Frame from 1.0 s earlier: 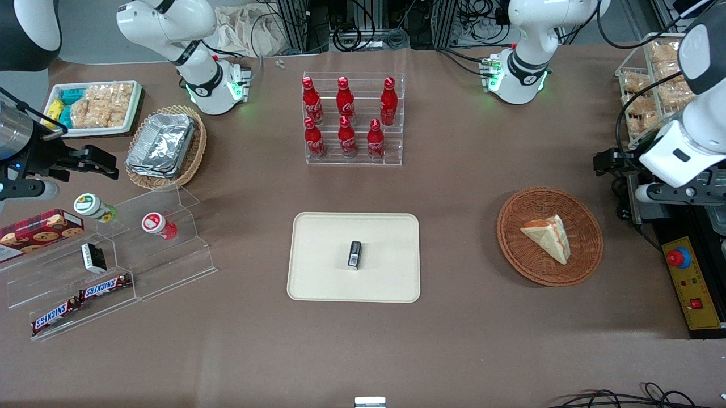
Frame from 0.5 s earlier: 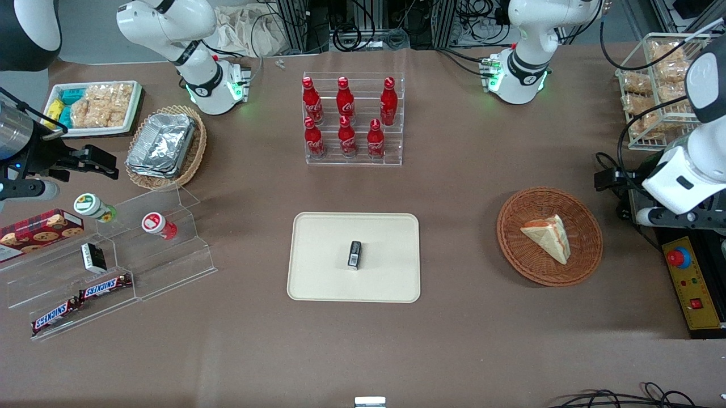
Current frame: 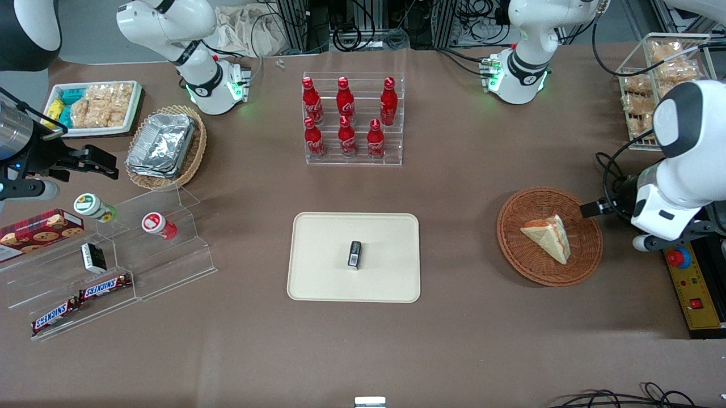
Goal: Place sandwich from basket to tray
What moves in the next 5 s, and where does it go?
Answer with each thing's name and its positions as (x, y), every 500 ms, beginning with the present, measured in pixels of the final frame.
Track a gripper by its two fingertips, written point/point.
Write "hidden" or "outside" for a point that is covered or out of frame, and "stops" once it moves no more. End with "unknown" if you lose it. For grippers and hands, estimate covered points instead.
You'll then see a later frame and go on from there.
triangular sandwich: (548, 237) (548, 237) (548, 237) (549, 236) (550, 235) (551, 234) (524, 236) (449, 242) hidden hidden hidden
right gripper: (581, 207)/(584, 216) (567, 215)/(572, 224) (554, 223)/(560, 231) (546, 228)/(553, 237) (548, 228)/(556, 239) (550, 229)/(558, 241) (520, 228)/(530, 246) (435, 224)/(451, 254) (396, 239)/(411, 268) (384, 246)/(396, 273) (387, 246)/(400, 274)

